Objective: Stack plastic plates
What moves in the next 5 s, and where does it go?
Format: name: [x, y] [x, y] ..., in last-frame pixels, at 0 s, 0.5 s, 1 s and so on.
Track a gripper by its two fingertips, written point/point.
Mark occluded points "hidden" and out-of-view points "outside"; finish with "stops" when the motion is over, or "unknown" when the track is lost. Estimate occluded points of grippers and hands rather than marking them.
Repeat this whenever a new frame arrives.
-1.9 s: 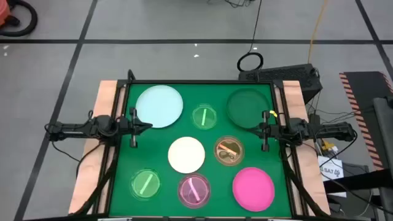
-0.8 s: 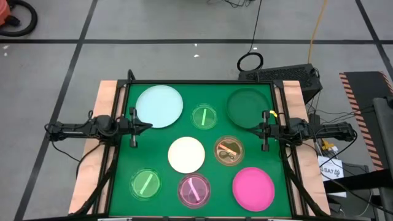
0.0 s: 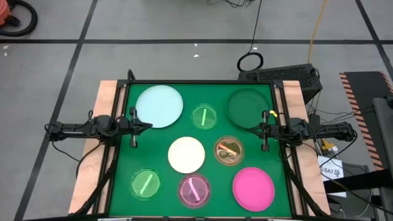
robot's right gripper: [246, 131]/[246, 131] [246, 131]/[246, 131] [246, 131]/[246, 131] [246, 131]/[246, 131] [246, 131]/[246, 131] [247, 130]/[247, 130] [246, 123]/[246, 123] [239, 126]/[239, 124] [240, 127]/[243, 122] [243, 128]/[245, 124] [243, 126]/[243, 126]

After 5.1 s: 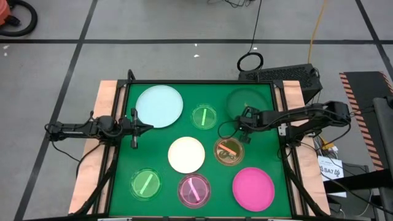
dark green plastic plate: [247, 108] [232, 102] [211, 103] [195, 107] [180, 111] [166, 115] [162, 117] stops
robot's left gripper: [154, 127]/[154, 127] [154, 127]/[154, 127] [153, 123]/[153, 123] [151, 116]/[151, 121] [137, 100]/[139, 104] [140, 96]/[143, 99] [146, 104]/[149, 107] [155, 119]/[155, 128] [154, 123]/[153, 132] [150, 128]/[147, 135] [150, 130]/[149, 131]
robot's right gripper: [240, 126]/[241, 126] [229, 124]/[229, 123] [215, 127]/[215, 127] [197, 128]/[197, 128] [187, 130]/[186, 129] [180, 134]/[179, 133] stops

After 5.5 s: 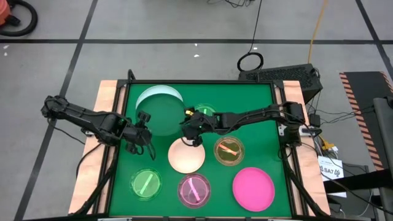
dark green plastic plate: [161, 115] [157, 109] [154, 100] [156, 101] [158, 103] [159, 105] [158, 105] [158, 104] [158, 105] stops
robot's left gripper: [150, 132]/[149, 132] [152, 128]/[152, 129] [154, 121]/[154, 121] [158, 120]/[158, 120] [159, 121]/[159, 122] [161, 123]/[161, 124] [160, 120]/[161, 125] [162, 119]/[163, 126] [165, 123]/[166, 128] [167, 122]/[168, 126] [166, 120]/[168, 128]
robot's right gripper: [182, 130]/[181, 125] [200, 130]/[199, 121] [197, 145]/[196, 138] [197, 146]/[196, 140] stops

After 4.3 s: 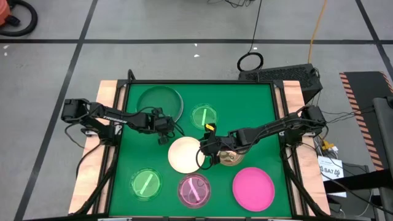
pink plastic plate: [254, 189] [254, 189] [254, 189] [254, 189] [254, 189] [254, 189] [254, 189] [254, 189] [252, 188] [247, 186] [241, 184]
robot's left gripper: [167, 123]/[168, 127] [166, 120]/[167, 126] [168, 120]/[170, 129] [175, 136]/[175, 146] [176, 157]/[174, 168] [177, 162]/[175, 173] stops
robot's right gripper: [199, 146]/[198, 140] [199, 146]/[198, 140] [202, 150]/[202, 144] [218, 175]/[218, 168] [230, 194]/[230, 187] [238, 201]/[239, 195] [246, 219]/[247, 211] [251, 219]/[252, 212] [253, 213]/[253, 210] [255, 211]/[255, 211] [245, 205]/[245, 204]

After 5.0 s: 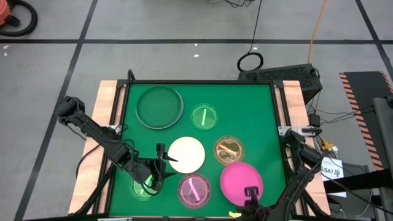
pink plastic plate: [241, 184] [226, 171] [214, 157] [204, 165] [204, 165] [203, 163] [201, 160] [197, 155] [188, 144] [171, 127] [159, 111]
robot's left gripper: [179, 162]/[177, 173] [179, 162]/[177, 174] [183, 167]/[180, 177] [189, 172]/[185, 180] [193, 172]/[190, 178] [189, 172]/[188, 174] [190, 172]/[189, 173] [188, 170]/[187, 171] [180, 158]/[179, 159] [167, 141]/[167, 142] [154, 127]/[154, 129]
robot's right gripper: [245, 205]/[245, 204] [232, 190]/[232, 190] [222, 175]/[222, 175] [214, 182]/[214, 181] [213, 182]/[213, 181] [213, 181]/[212, 180] [208, 182]/[206, 175] [208, 183]/[206, 172] [219, 189]/[219, 178] [222, 192]/[223, 180] [221, 189]/[222, 177]

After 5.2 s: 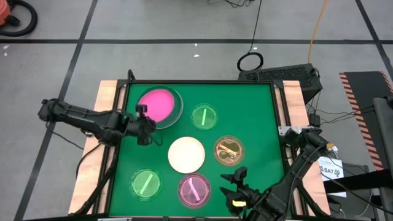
robot's left gripper: [154, 121]/[154, 122] [157, 117]/[157, 118] [159, 117]/[159, 118] [162, 116]/[162, 117] [162, 112]/[163, 117] [169, 128]/[169, 134] [169, 151]/[168, 157] [169, 163]/[166, 169] [170, 165]/[167, 170] [173, 163]/[170, 168] [174, 161]/[171, 165]

